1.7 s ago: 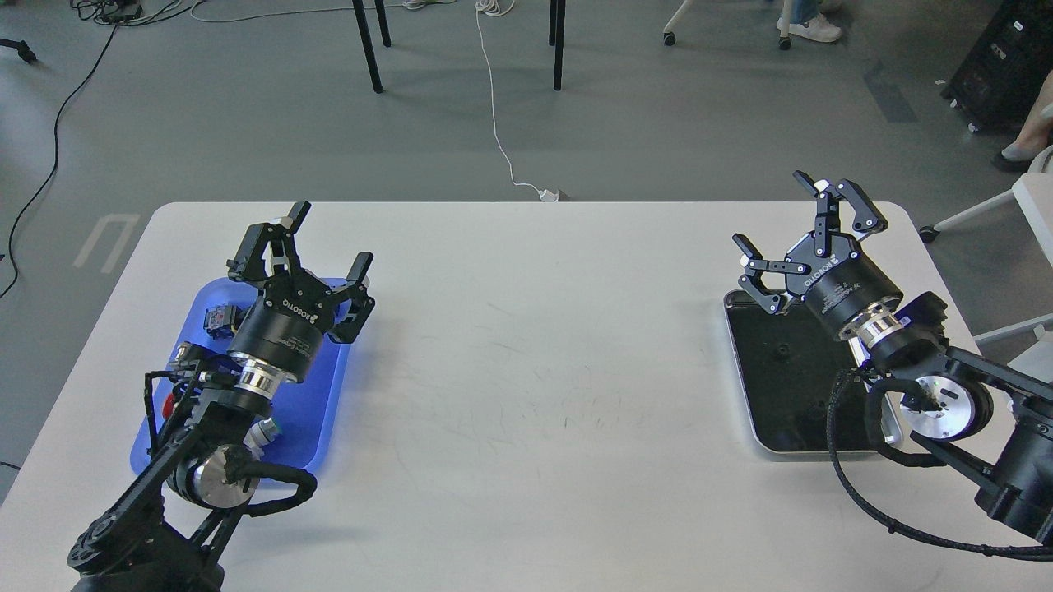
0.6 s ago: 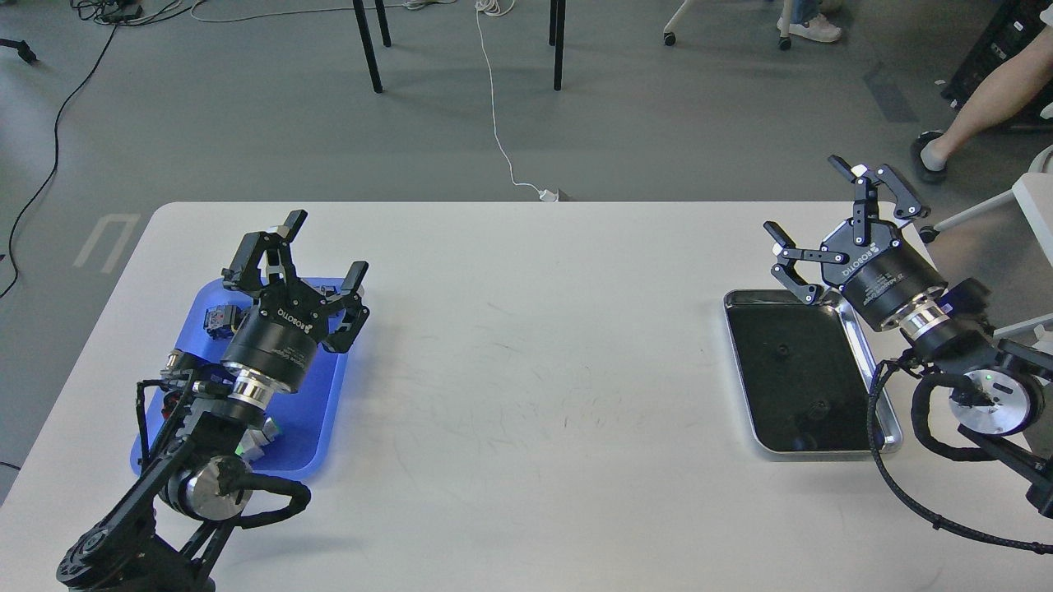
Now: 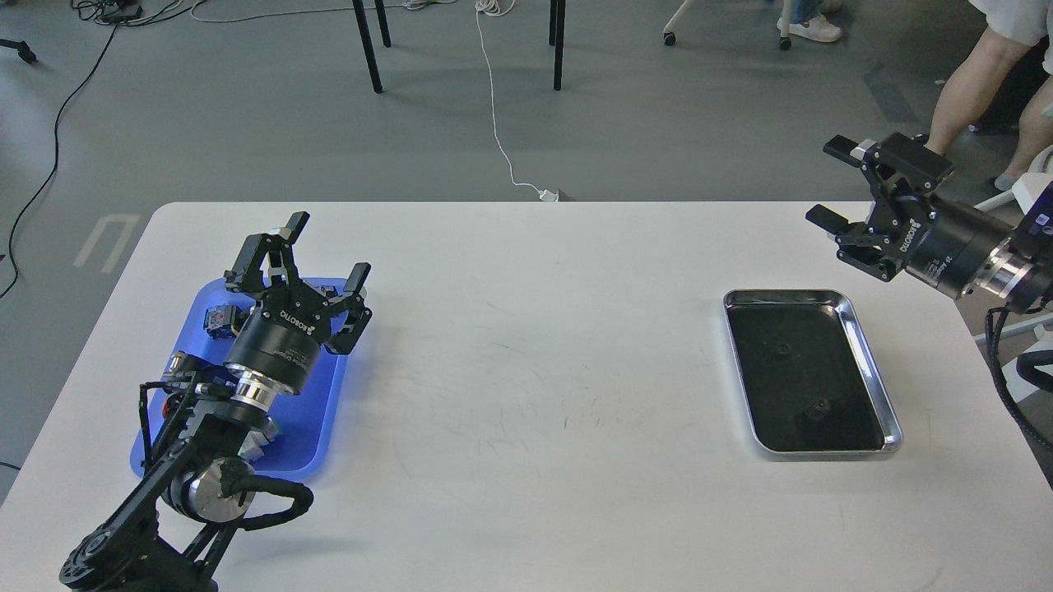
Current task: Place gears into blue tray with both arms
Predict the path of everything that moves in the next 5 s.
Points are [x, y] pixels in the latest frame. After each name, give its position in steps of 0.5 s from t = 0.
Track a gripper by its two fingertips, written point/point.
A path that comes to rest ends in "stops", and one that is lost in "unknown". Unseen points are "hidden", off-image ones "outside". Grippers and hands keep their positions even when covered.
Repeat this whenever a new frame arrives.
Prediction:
small black gear: [783, 349] [783, 349] [783, 349] [783, 349] [783, 349] [783, 349] [783, 349] [783, 349] [777, 332] [703, 289] [582, 311]
robot's right gripper: [827, 148]/[812, 209] [814, 260]/[864, 259] [798, 326]/[843, 291] [782, 352]/[815, 319] [777, 361]/[806, 332] [770, 361]/[794, 337] [775, 359]/[787, 347] [779, 356]/[787, 349] [779, 345]/[787, 337] [715, 284]/[723, 276] [566, 317]/[571, 307]

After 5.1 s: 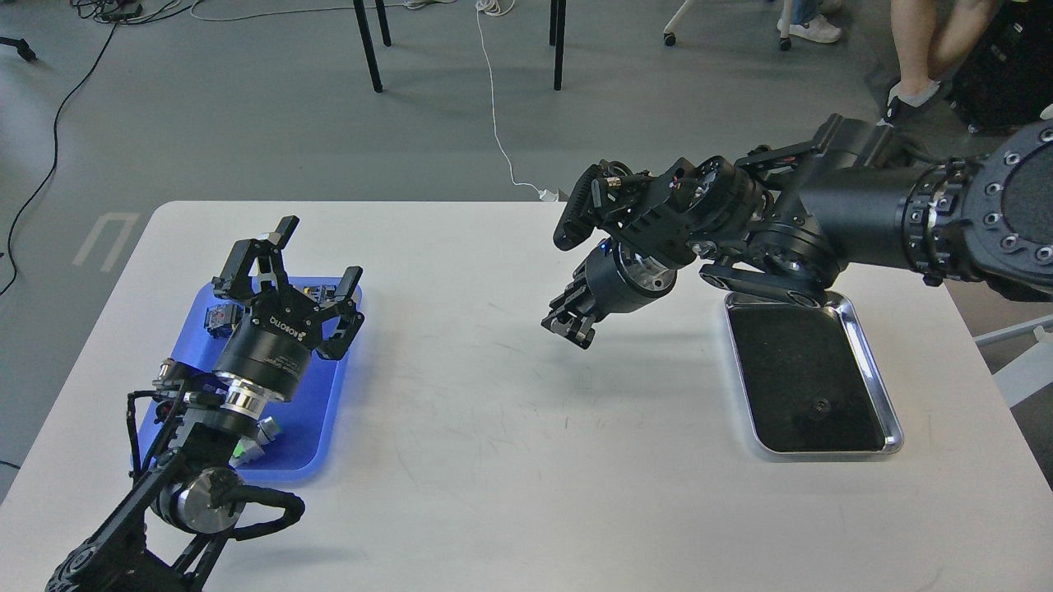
small black gear: [553, 321] [556, 347] [560, 373] [563, 386] [563, 398] stops
robot's left gripper: [291, 222]/[353, 267] [283, 225]/[345, 270] [279, 231]/[341, 275] [276, 231]/[338, 275] [273, 231]/[336, 275] [272, 231]/[335, 275] [264, 224]/[326, 269] [251, 202]/[311, 248] [391, 186]/[420, 235] [505, 246]/[485, 261] [549, 352]/[515, 306]
robot's right gripper: [552, 325]/[557, 314] [551, 343]/[555, 331] [559, 381]/[564, 367] [559, 405]/[565, 388] [560, 406]/[567, 386] [552, 410]/[572, 357] [443, 298]/[490, 290] [685, 125]/[663, 188] [845, 145]/[786, 198] [852, 145]/[792, 198] [852, 134]/[790, 187]

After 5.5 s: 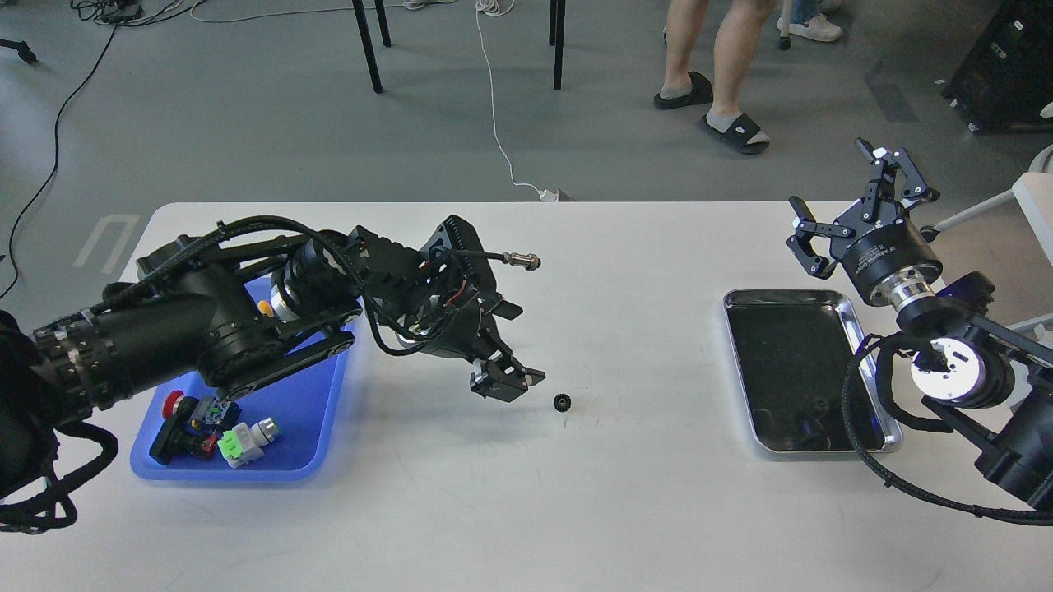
small black gear: [563, 401] [563, 401] [563, 401] [563, 401] [563, 401] [529, 358] [404, 322] [298, 349] [285, 375] stops
robot's left gripper: [542, 379]/[520, 320] [585, 421]/[568, 359] [588, 434]/[573, 375] [577, 433]/[564, 389] [570, 415]/[566, 402] [559, 383]/[554, 368] [394, 308]/[385, 295] [294, 369]/[281, 356] [297, 375]/[260, 343] [378, 218]/[355, 247] [307, 185]/[343, 239]
robot's right gripper: [858, 144]/[797, 196] [850, 188]/[791, 238] [853, 187]/[794, 237] [859, 185]/[799, 236] [858, 185]/[799, 236] [859, 183]/[799, 234] [851, 181]/[793, 233] stops

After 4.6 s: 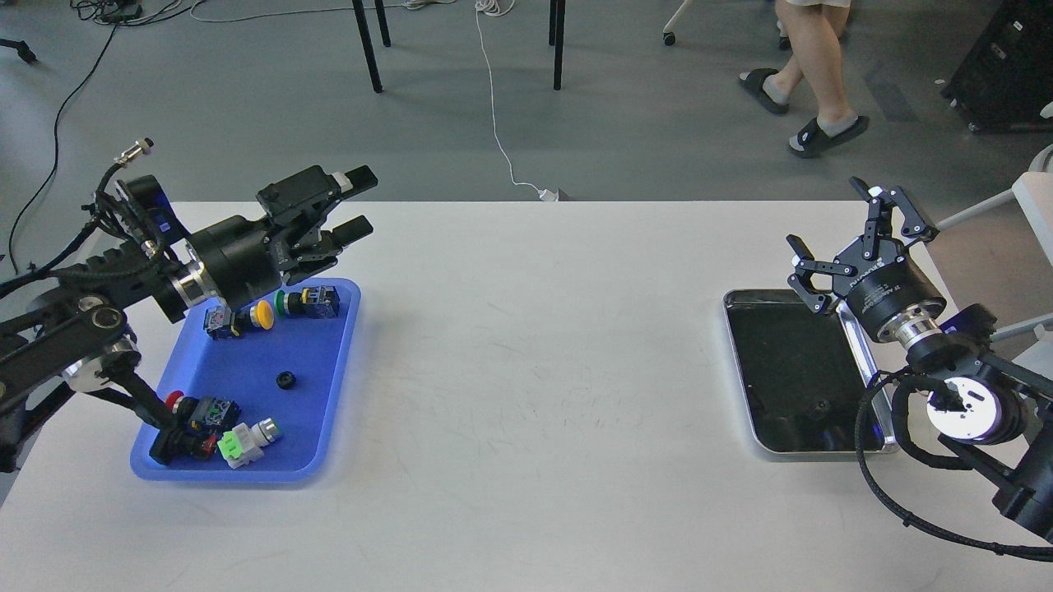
small black gear: [821, 405] [821, 405] [821, 405] [821, 405] [821, 405] [821, 405] [821, 405] [821, 405] [817, 405] [771, 352] [678, 334]
robot's left gripper: [362, 168]/[366, 219] [286, 184]/[331, 236] [271, 186]/[325, 237] [276, 186]/[331, 237] stops
robot's right gripper: [852, 182]/[794, 234] [839, 181]/[786, 236] [824, 170]/[796, 232] [793, 313]/[841, 303] [851, 398]/[890, 353] [819, 407]/[844, 375] [812, 417]/[833, 389] [809, 413]/[822, 396] [807, 411]/[811, 405] [771, 370]/[776, 365] [645, 317]/[650, 310]

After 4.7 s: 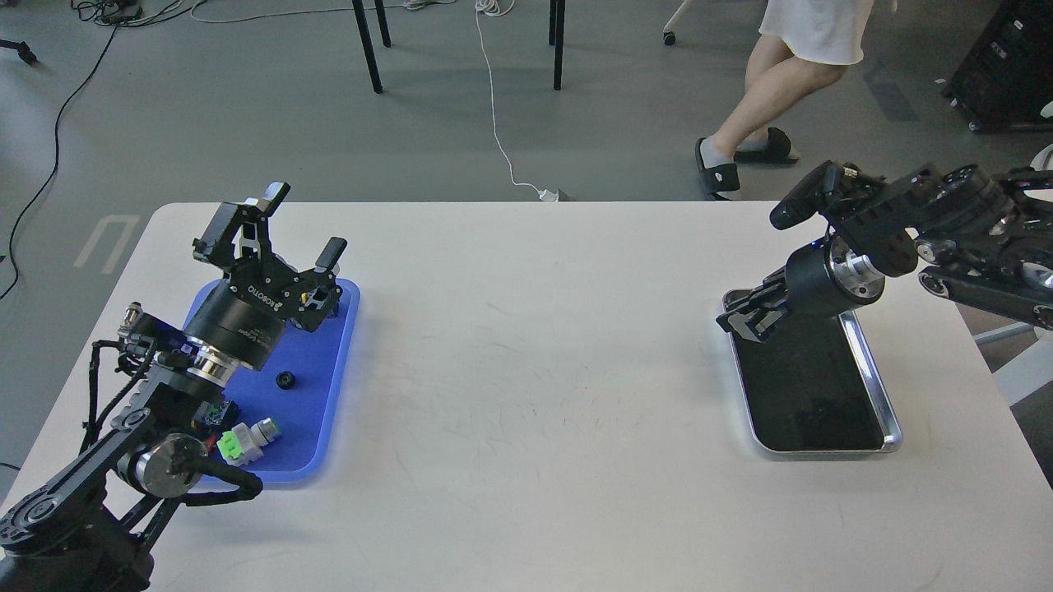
small black gear: [729, 319] [639, 344] [555, 370] [558, 388] stops
robot's left gripper: [282, 189]/[337, 239] [282, 187]/[338, 238] [278, 183]/[336, 234] [275, 187]/[333, 237] [275, 193]/[332, 243] [271, 191]/[329, 240] [270, 190]/[328, 240] [298, 196]/[346, 247] [475, 267]/[459, 291] [583, 367]/[554, 313] [580, 401]/[562, 343]
robot's right gripper: [728, 324]/[733, 317] [580, 342]/[585, 335] [554, 374]/[559, 366] [555, 396]/[562, 386] [552, 393]/[569, 372] [533, 387]/[571, 350] [565, 259]/[606, 267] [747, 148]/[726, 205] [840, 168]/[784, 221] [896, 194]/[838, 247] [898, 197]/[840, 250]

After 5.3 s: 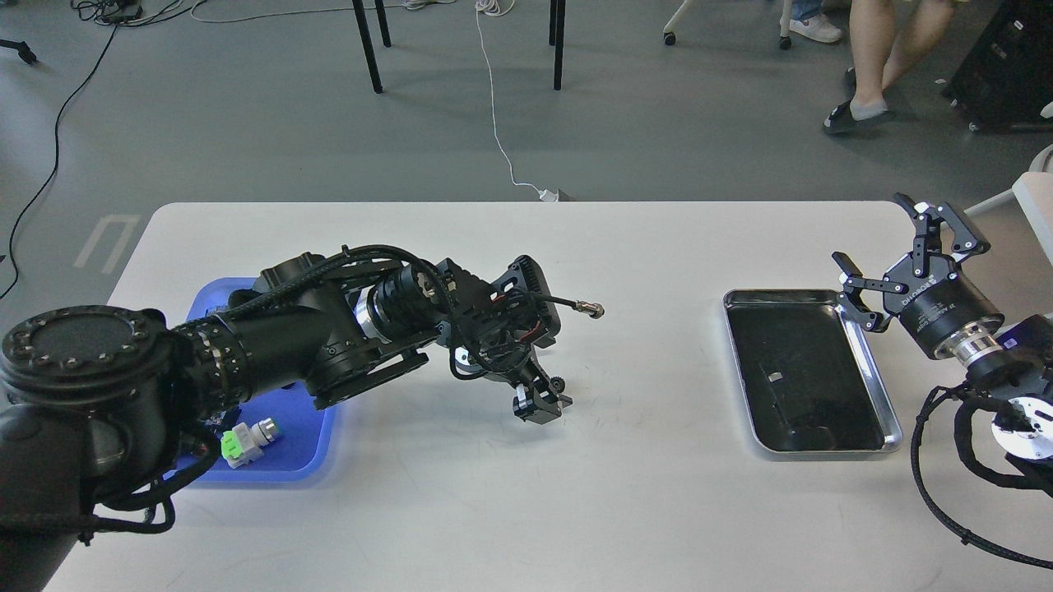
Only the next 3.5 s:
small black gear: [558, 385] [558, 385] [551, 377] [499, 317] [320, 331] [262, 352] [256, 356] [255, 357]
robot's left gripper: [568, 400]/[552, 352] [563, 405]/[553, 377] [559, 391]/[556, 383] [514, 330]/[510, 321] [327, 330]/[320, 323] [271, 361]/[261, 353] [264, 362]/[244, 347] [278, 338]/[234, 306]
robot's right gripper: [897, 197]/[840, 251] [896, 198]/[839, 252] [894, 200]/[838, 253] [890, 200]/[834, 253] [875, 204]/[820, 257] [864, 208]/[810, 261] stops

